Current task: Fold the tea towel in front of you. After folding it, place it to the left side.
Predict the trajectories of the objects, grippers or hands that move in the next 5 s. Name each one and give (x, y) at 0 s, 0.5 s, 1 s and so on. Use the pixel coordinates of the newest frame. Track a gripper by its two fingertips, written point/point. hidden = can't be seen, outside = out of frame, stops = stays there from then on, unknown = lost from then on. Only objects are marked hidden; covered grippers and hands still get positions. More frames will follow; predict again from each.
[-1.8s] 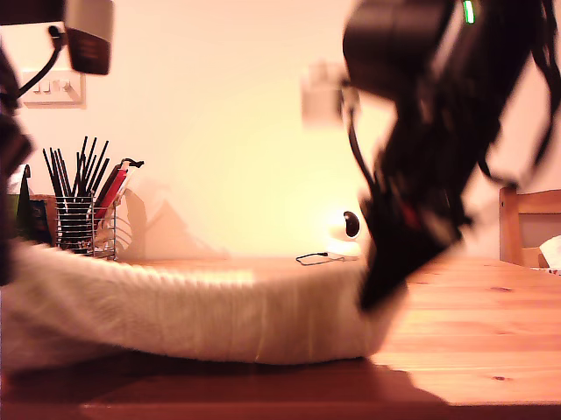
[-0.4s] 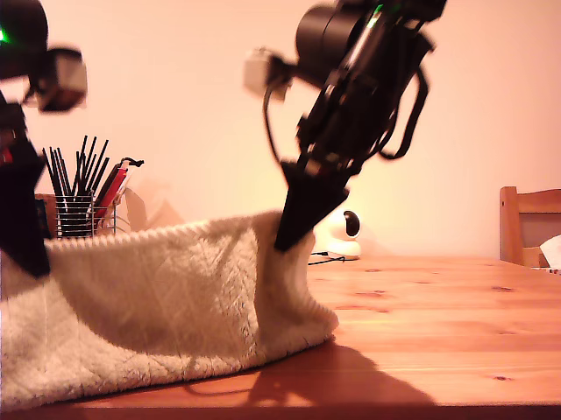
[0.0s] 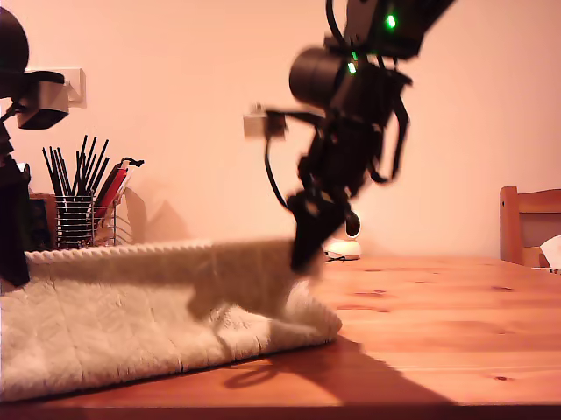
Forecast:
cream tea towel: (153, 313) (160, 308) (164, 339) (163, 339) (163, 339) (161, 345) (191, 342) (204, 342) (214, 342) (224, 343) (223, 343)
robot's left gripper: (21, 286)/(22, 286) (37, 272)/(38, 272) (31, 290)/(41, 293) (60, 284)/(63, 284) (65, 348)/(66, 348) (65, 359)/(65, 359) (156, 359)/(156, 359) (205, 386)/(206, 386) (278, 372)/(279, 372) (259, 281)/(259, 281) (227, 236)/(227, 236)
robot's right gripper: (300, 280)/(300, 280) (296, 251)/(297, 251) (289, 276)/(296, 268) (280, 284)/(282, 283) (257, 287)/(258, 287) (269, 334)/(270, 334) (284, 314)/(284, 314) (250, 297)/(250, 297) (251, 281)/(252, 281) (261, 232)/(261, 232) (283, 159)/(284, 159)

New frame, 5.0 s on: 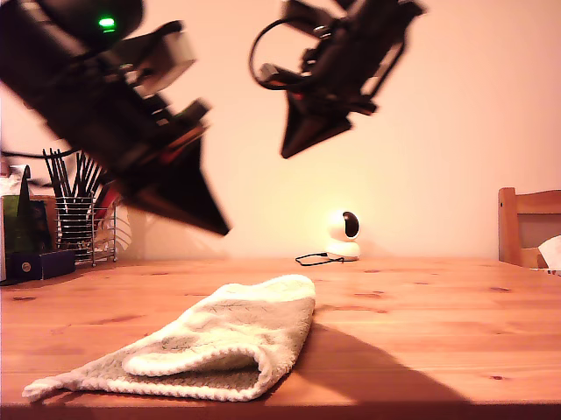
cream tea towel: (224, 343) (223, 343) (223, 344) (222, 344) (221, 346) (221, 346) (217, 350) (215, 357) (213, 360) (212, 360) (224, 364)
robot's left gripper: (232, 231)/(233, 231) (189, 290)/(189, 290) (205, 323)/(206, 323) (216, 363)/(216, 363) (213, 374)/(213, 374) (213, 369)/(214, 368) (220, 389)/(220, 389) (223, 396)/(223, 396) (223, 398)/(224, 397) (216, 395)/(216, 395) (213, 392)/(213, 392)
robot's right gripper: (279, 157)/(280, 157) (313, 221)/(313, 221) (279, 287)/(285, 280) (266, 399)/(270, 369) (267, 400)/(271, 357) (265, 403)/(270, 359) (253, 400)/(258, 354) (259, 413)/(260, 365) outside/(263, 397) (261, 417)/(261, 400) (275, 418)/(275, 414)

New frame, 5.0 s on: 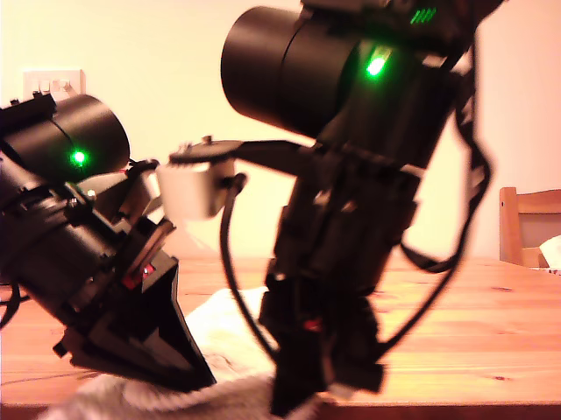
cream tea towel: (224, 364) (235, 361) (239, 327) (246, 306) (258, 305) (265, 312) (274, 318) (290, 318) (296, 318) stops
robot's left gripper: (213, 392)/(213, 392) (222, 332)/(222, 332) (203, 334)/(204, 334) (204, 243)/(204, 243) (217, 238)/(217, 238) (216, 233)/(216, 233) (213, 246)/(213, 246) (221, 241)/(221, 241) (250, 285)/(250, 285) (267, 296)/(267, 296) (263, 294)/(264, 294)
robot's right gripper: (275, 418)/(275, 414) (288, 393)/(288, 390) (244, 270)/(246, 269) (296, 241)/(298, 241) (301, 263)/(303, 264) (314, 233)/(316, 233) (316, 302)/(318, 302) (318, 263)/(333, 265) (311, 241)/(315, 242) (312, 242)/(313, 242) (310, 239)/(310, 239)

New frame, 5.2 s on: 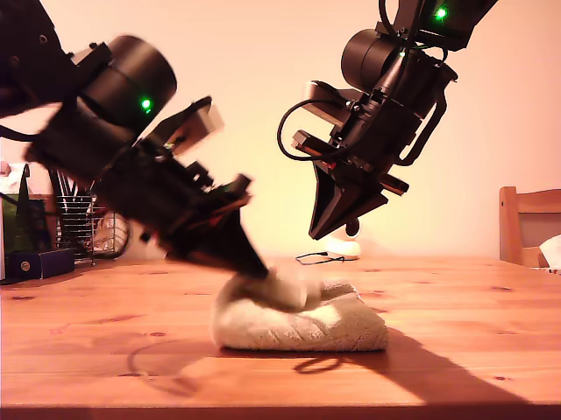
cream tea towel: (296, 317) (295, 311) (297, 315) (297, 318) (270, 317) (158, 309) (70, 309) (53, 312) stops
robot's left gripper: (268, 281)/(268, 281) (243, 271)/(243, 271) (308, 233)/(308, 233) (317, 296)/(317, 296) (286, 328)/(286, 328) (168, 324)/(168, 324) (70, 320)/(70, 320) (85, 221)/(86, 221) (133, 120)/(133, 120) (155, 5)/(155, 5) outside
robot's right gripper: (310, 239)/(310, 239) (311, 240)/(311, 240) (314, 239)/(314, 239) (356, 137)/(357, 137) (369, 96)/(369, 96) (378, 101)/(378, 101) (388, 102)/(388, 102) (370, 97)/(371, 97) (375, 91)/(375, 91) (421, 29)/(422, 29) outside

